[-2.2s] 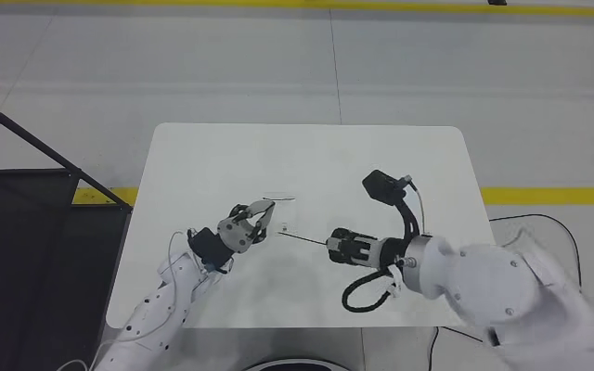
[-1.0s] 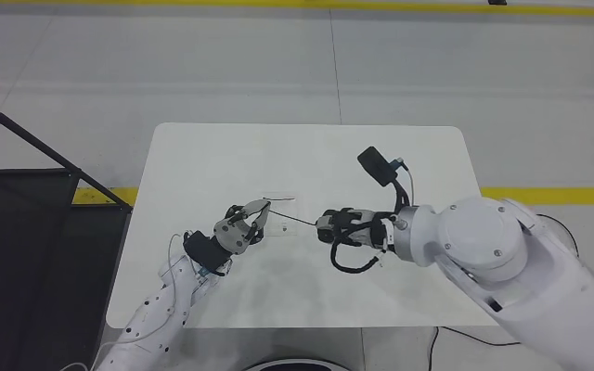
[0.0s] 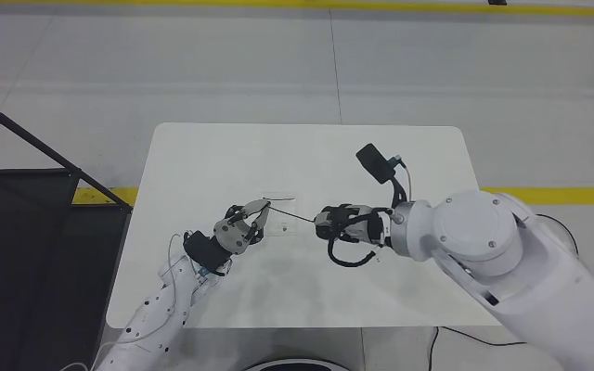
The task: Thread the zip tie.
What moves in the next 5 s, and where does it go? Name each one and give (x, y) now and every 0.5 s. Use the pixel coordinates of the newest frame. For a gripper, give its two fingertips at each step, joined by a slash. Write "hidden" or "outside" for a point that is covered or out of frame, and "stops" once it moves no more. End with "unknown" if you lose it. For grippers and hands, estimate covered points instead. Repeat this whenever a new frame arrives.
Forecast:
robot's right gripper: (316, 219)/(316, 219) (315, 219)/(316, 219) (316, 220)/(316, 221) (315, 221)/(315, 221) (315, 220)/(316, 220) (315, 219)/(315, 219) (314, 218)/(314, 218) (316, 218)/(316, 218) (316, 218)/(317, 218) (311, 217)/(311, 218) (304, 210)/(304, 210)

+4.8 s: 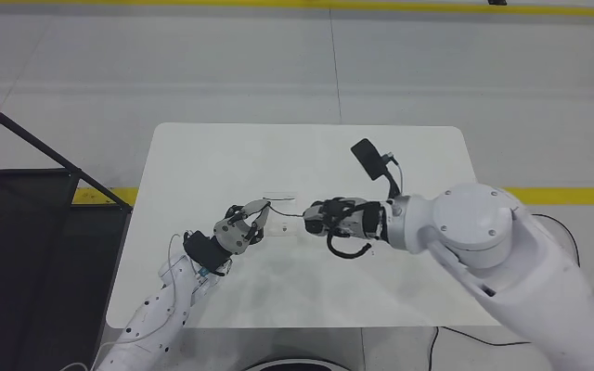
black zip tie: (288, 214) (288, 209) (288, 205) (288, 200) (286, 198) (285, 198) stops
robot's right gripper: (305, 213)/(305, 213) (304, 207)/(304, 207) (304, 205)/(304, 205) (303, 200)/(303, 200) (305, 199)/(305, 200) (302, 203)/(302, 203) (300, 205)/(300, 205) (300, 208)/(300, 208) (299, 206)/(299, 207) (297, 204)/(298, 204) (302, 207)/(303, 207)

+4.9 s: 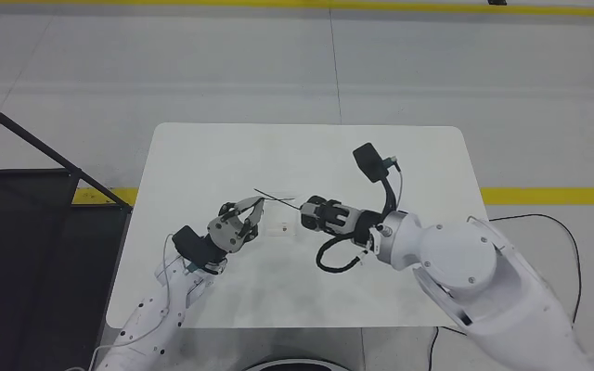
black zip tie: (280, 200) (286, 204) (289, 208) (290, 212) (291, 216) (291, 214) (291, 212) stops
robot's right gripper: (302, 206)/(302, 207) (309, 211)/(309, 211) (315, 213)/(315, 214) (314, 221)/(314, 221) (313, 221)/(313, 221) (313, 217)/(313, 217) stops

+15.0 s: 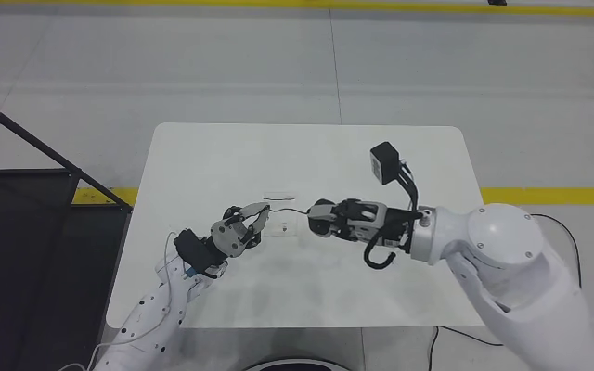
black zip tie: (291, 209) (291, 207) (289, 209) (286, 211) (284, 211) (284, 212) (287, 210) (305, 212) (309, 219) (308, 221) (303, 229)
robot's left gripper: (268, 205)/(269, 206) (270, 204)/(270, 204) (267, 200)/(268, 200) (267, 199)/(267, 200) (267, 199)/(267, 200) (266, 200)/(267, 200) (261, 199)/(261, 199) (259, 215)/(260, 215) (259, 214)/(260, 215) (259, 214)/(260, 215) (263, 203)/(264, 203)
robot's right gripper: (308, 211)/(308, 211) (306, 210)/(306, 210) (304, 214)/(304, 215) (302, 217)/(302, 217) (301, 216)/(301, 216) (301, 214)/(301, 214) (305, 211)/(305, 211) (329, 222)/(329, 222) (330, 225)/(331, 225) (329, 225)/(329, 225) (322, 234)/(323, 234)

